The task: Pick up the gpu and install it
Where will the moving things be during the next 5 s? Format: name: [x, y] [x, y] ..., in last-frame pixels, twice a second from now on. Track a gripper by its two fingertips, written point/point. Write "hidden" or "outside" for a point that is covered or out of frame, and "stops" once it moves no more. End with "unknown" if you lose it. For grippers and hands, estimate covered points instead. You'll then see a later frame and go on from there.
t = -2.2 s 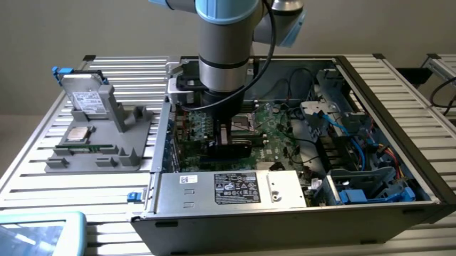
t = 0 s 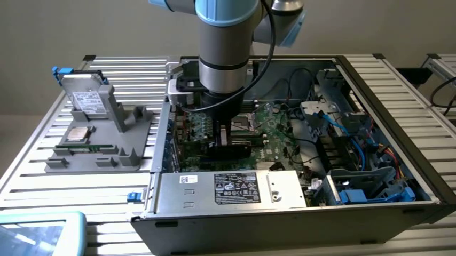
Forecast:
gripper: [218, 147]/[218, 154] [218, 148]/[218, 154] [217, 147]/[218, 154] [218, 142]/[219, 155] [219, 137]/[221, 152] [218, 131]/[220, 147] [216, 128]/[218, 143] [216, 128]/[218, 143] [216, 128]/[218, 143] [217, 131]/[218, 141] [217, 134]/[217, 138]

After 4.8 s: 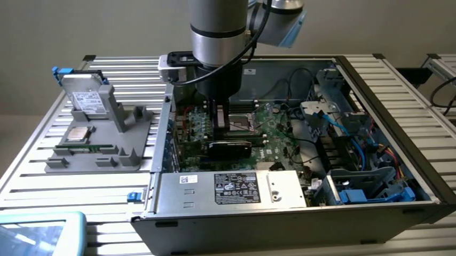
gripper: [217, 133]/[218, 139] [217, 136]/[217, 136] [214, 137]/[214, 137] [212, 137]/[212, 137] [210, 139]/[210, 139] [208, 139]/[208, 140] [208, 139]/[208, 139] [207, 140]/[207, 140] [207, 141]/[207, 141] [207, 138]/[207, 138] [210, 136]/[210, 136]

